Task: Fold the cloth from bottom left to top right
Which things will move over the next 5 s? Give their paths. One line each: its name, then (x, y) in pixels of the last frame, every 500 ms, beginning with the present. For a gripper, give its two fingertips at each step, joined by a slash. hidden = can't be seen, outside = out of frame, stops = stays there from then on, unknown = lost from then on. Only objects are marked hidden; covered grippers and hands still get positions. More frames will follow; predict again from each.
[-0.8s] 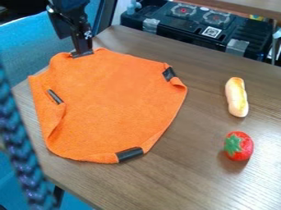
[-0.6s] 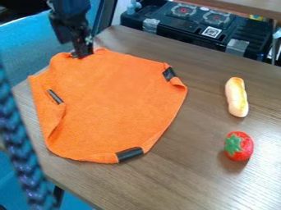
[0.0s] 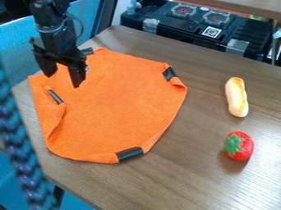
orange cloth with black tape: (106, 103) (106, 103) (105, 103) (105, 103) (107, 102) (110, 100) (118, 94) (125, 89) (128, 87) (133, 88) (136, 90)
black robot gripper: (49, 77)/(76, 87) (41, 96)/(69, 105) (43, 100)/(65, 107) (45, 104)/(60, 108) (51, 93)/(61, 96) (59, 75)/(66, 76) (92, 49)/(99, 51) (124, 39)/(130, 40) (145, 44)/(151, 45) (158, 47)/(167, 48) (160, 51)/(179, 52)

